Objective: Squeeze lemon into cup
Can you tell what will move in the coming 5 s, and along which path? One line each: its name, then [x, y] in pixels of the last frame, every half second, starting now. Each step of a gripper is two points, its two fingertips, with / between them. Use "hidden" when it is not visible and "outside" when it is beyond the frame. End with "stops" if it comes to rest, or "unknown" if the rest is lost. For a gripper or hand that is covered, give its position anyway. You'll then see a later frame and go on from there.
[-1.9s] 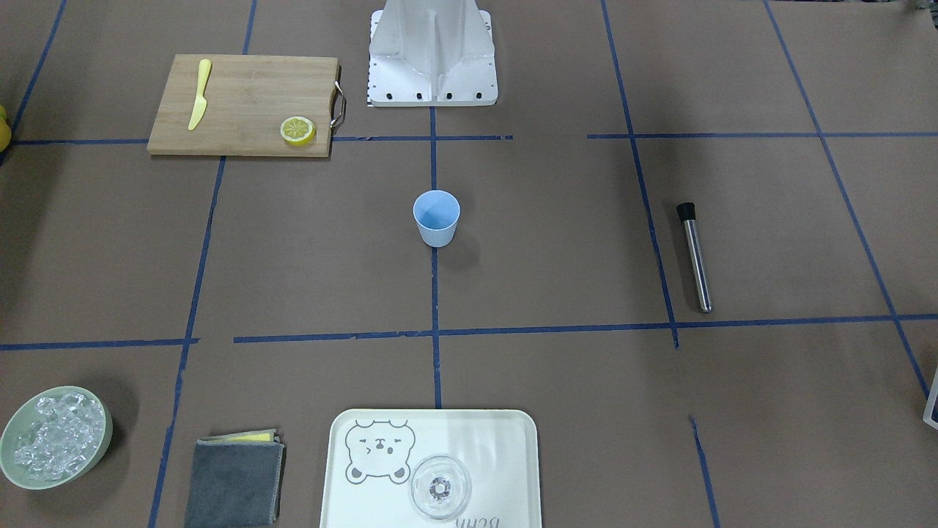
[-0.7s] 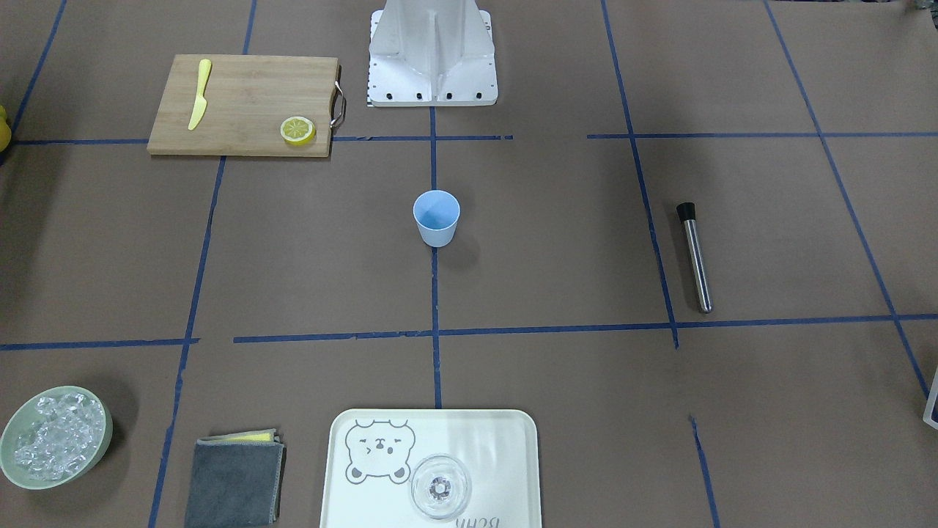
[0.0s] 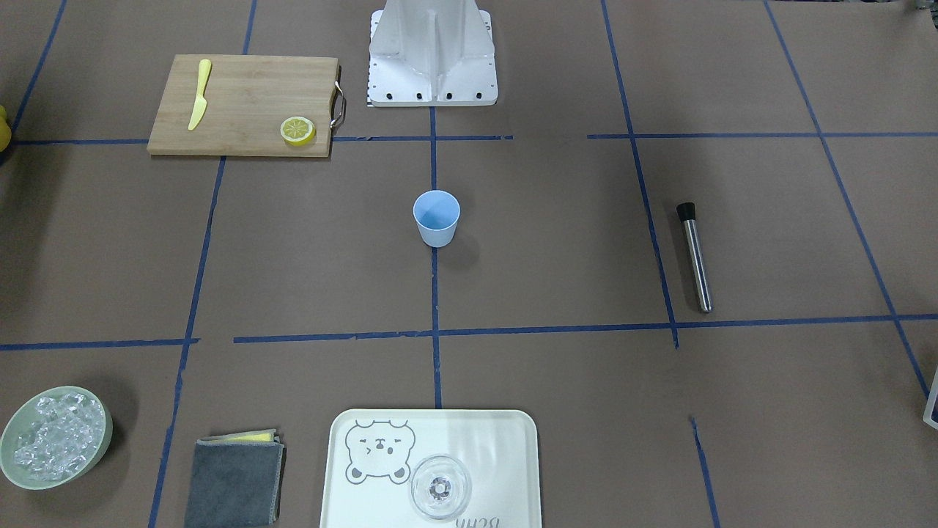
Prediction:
robot's right gripper: outside outside [10, 189]/outside [160, 160]/[101, 180] [273, 144]/[220, 158] [315, 129]/[265, 140] [323, 117]/[276, 127] [318, 123]/[272, 132] stops

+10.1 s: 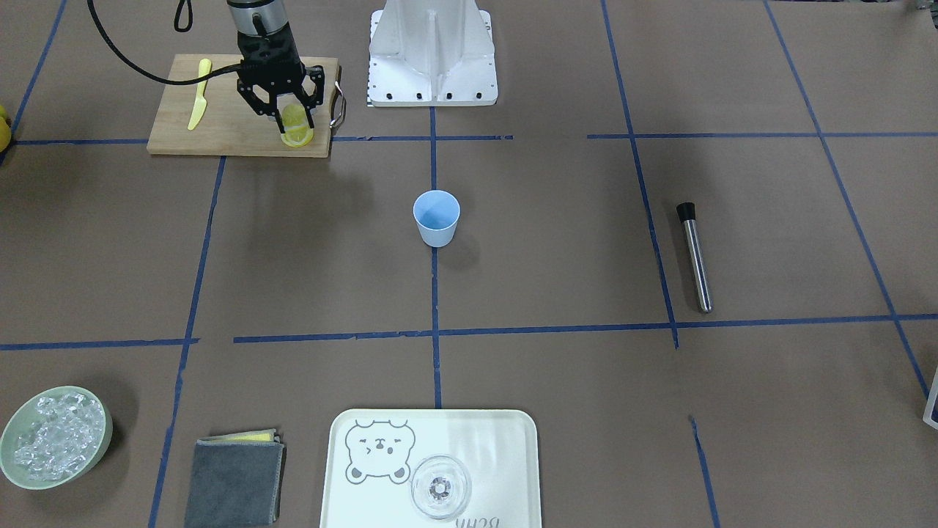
yellow lemon slice: [295, 120] [323, 125] [352, 129] [381, 136] [421, 166] [430, 178] [435, 189] [437, 202] [437, 219] stops
robot's right gripper: [310, 127]/[285, 131] [333, 123]/[307, 127] [364, 116]/[336, 120] [396, 139]/[368, 141] [436, 171]/[408, 172] [457, 195]/[429, 196] [453, 199]/[424, 199] [457, 196]/[417, 197] [457, 191]/[410, 193] [392, 195]/[333, 207] [233, 237]/[166, 257]

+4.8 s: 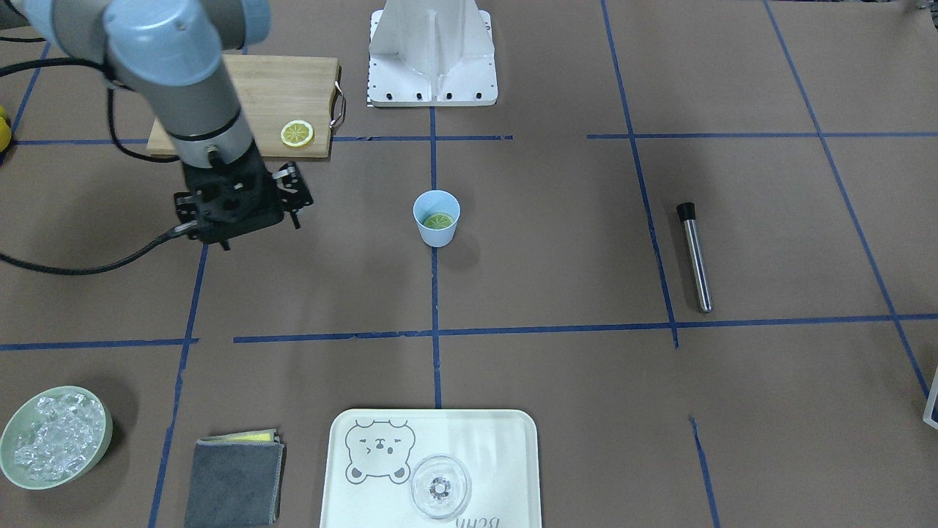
steel muddler with black tip: [695, 257] [695, 257] [695, 257] [695, 257] [695, 257] [694, 257] [692, 257] [689, 258] [683, 263] [642, 259] [588, 237]
robot's left gripper: outside outside/[910, 214] [819, 253]/[765, 246] [737, 259]/[695, 258] [726, 277]/[690, 276] [708, 280]/[679, 278] [698, 279]/[683, 278] [700, 283]/[685, 281] [693, 290]/[677, 285] [648, 294]/[630, 286] [594, 266]/[575, 251]
robot's right gripper: [294, 226]/[230, 245] [108, 248]/[36, 260] [1, 235]/outside outside outside outside stops

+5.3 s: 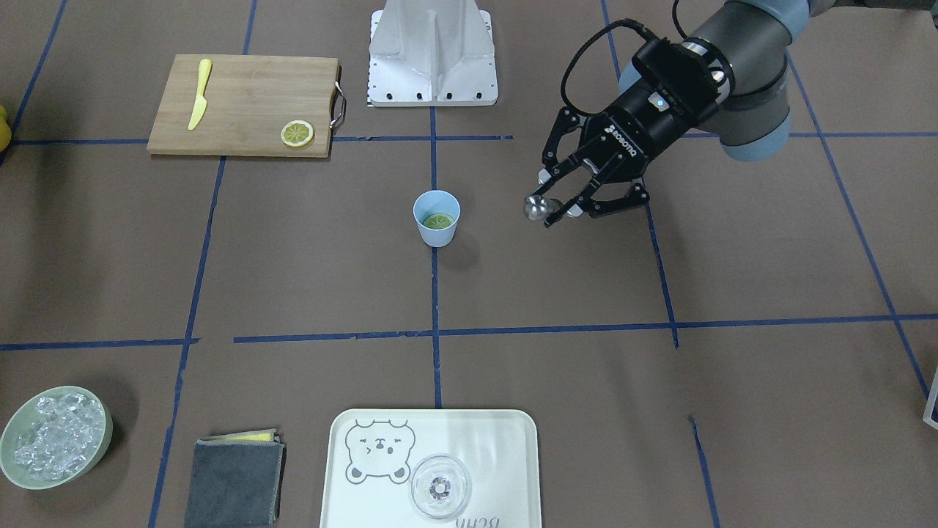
steel muddler with black tip: [554, 207] [492, 191] [459, 187] [450, 194] [442, 201] [438, 206] [438, 209] [428, 190] [463, 199] [520, 225] [588, 244]
robot's left gripper: [544, 230]/[528, 212] [466, 186]/[452, 168] [454, 199]/[441, 184] [444, 205]/[431, 191] [434, 207]/[422, 193] [437, 223]/[425, 210] [434, 221]/[422, 208] [423, 196]/[410, 182] [416, 206]/[403, 191] [505, 249]/[490, 237] [616, 282]/[599, 278]

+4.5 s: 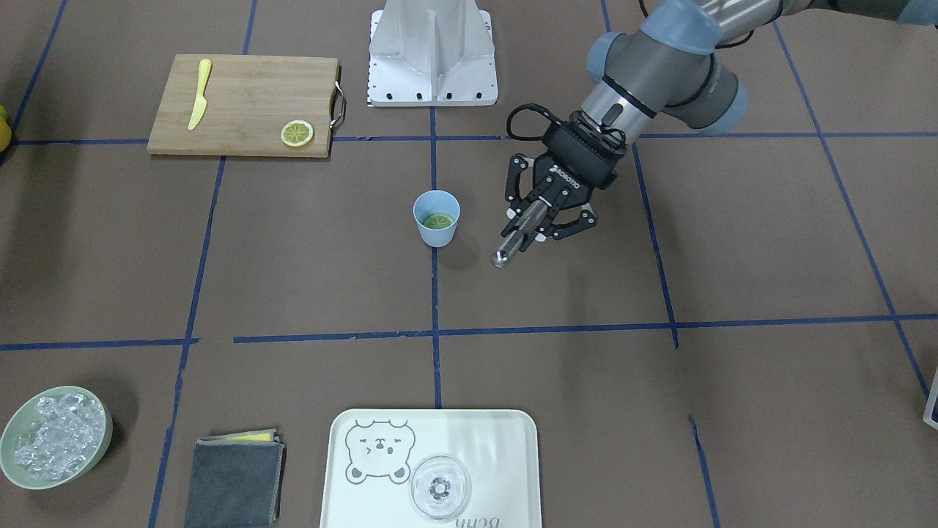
steel muddler with black tip: [525, 227] [593, 245] [662, 263] [725, 280] [722, 275] [721, 272] stops
robot's left gripper: [516, 252]/[501, 240] [624, 284]/[607, 281] [711, 304]/[695, 305] [739, 301]/[723, 304] [735, 296]/[718, 298] [731, 295]/[715, 296] [729, 293]/[713, 294] [724, 289]/[708, 290] [731, 285]/[705, 286] [744, 276]/[690, 276] [820, 262]/[756, 255]

